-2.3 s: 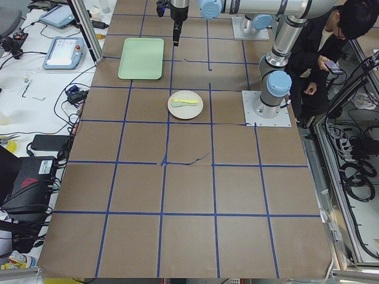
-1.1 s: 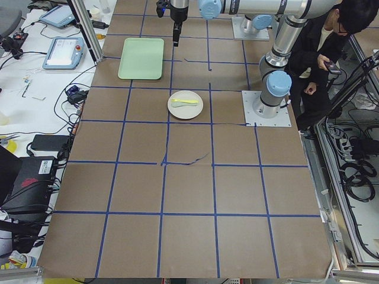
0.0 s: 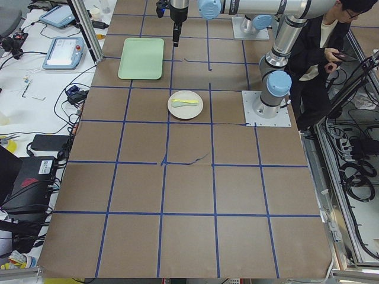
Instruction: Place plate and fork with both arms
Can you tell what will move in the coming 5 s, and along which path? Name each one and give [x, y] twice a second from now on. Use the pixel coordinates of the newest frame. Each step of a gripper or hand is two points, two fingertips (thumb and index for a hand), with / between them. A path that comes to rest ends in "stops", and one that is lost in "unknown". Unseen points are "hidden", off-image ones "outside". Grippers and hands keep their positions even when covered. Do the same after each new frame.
cream round plate: [185, 105] [185, 105] [185, 105] [185, 105] [185, 105] [181, 100] [177, 95] [166, 84] [153, 70] [140, 56] [139, 55]
yellow plastic fork: [185, 101] [185, 101] [185, 101] [185, 101] [185, 101] [181, 97] [177, 93] hidden hidden hidden [142, 54]
pale green spoon: [184, 105] [184, 105] [184, 105] [184, 105] [184, 105] [180, 101] [175, 96] hidden hidden hidden [141, 57]
hand on the right: [326, 67]/[328, 72] [322, 76]/[327, 81] [318, 84]/[327, 90] [315, 90]/[326, 96] [315, 90]/[327, 96] [315, 90]/[327, 96] [315, 90]/[326, 96] [319, 84]/[327, 90] [325, 76]/[329, 82] [330, 68]/[330, 73] [340, 57]/[342, 61]
robot's left gripper: [176, 47]/[178, 35] [176, 47]/[178, 35] [178, 67]/[179, 54] [182, 105]/[184, 92] [185, 124]/[186, 112] [185, 123]/[185, 120] [178, 114]/[178, 113] [162, 88]/[162, 88] [143, 69]/[143, 69] [140, 68]/[140, 68] [138, 66]/[139, 62]

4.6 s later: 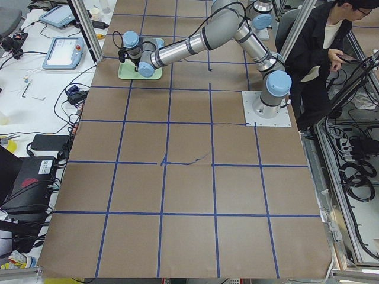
hand on the left: [344, 54]/[345, 62] [343, 53]/[345, 62] [343, 53]/[345, 62] [343, 54]/[344, 62] [345, 55]/[345, 63] [347, 57]/[347, 66] [351, 57]/[350, 67] [353, 59]/[351, 68] stops
hand on the right: [332, 66]/[330, 71] [343, 54]/[347, 57] [344, 52]/[349, 56] [345, 52]/[349, 57] [345, 52]/[349, 57] outside outside outside outside outside outside
robot's left gripper: [140, 69]/[140, 68] [139, 65]/[140, 58] [150, 60]/[152, 47] [167, 46]/[169, 35] [171, 46]/[172, 34] [172, 47]/[173, 35] stops
robot's right gripper: outside outside outside outside outside [154, 21]/[155, 12] [138, 41]/[141, 33] [141, 51]/[143, 46] [144, 56]/[147, 51] [145, 57]/[147, 52] [147, 56]/[148, 54]

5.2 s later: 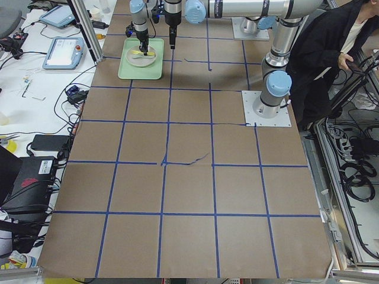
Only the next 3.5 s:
yellow plastic fork: [143, 53] [144, 49] [145, 44] stops
hand on the left: [354, 60]/[350, 70] [352, 60]/[349, 70] [351, 61]/[348, 71] [348, 62]/[344, 73] [339, 68]/[335, 78] [329, 73]/[326, 83] [330, 94]/[329, 103] [335, 112]/[336, 121]
robot's right gripper: [147, 56]/[148, 54] [145, 49]/[146, 47] [147, 43]/[147, 41] [151, 44]/[151, 42] [151, 44]/[151, 38] [163, 25]/[163, 16] [178, 2]/outside outside

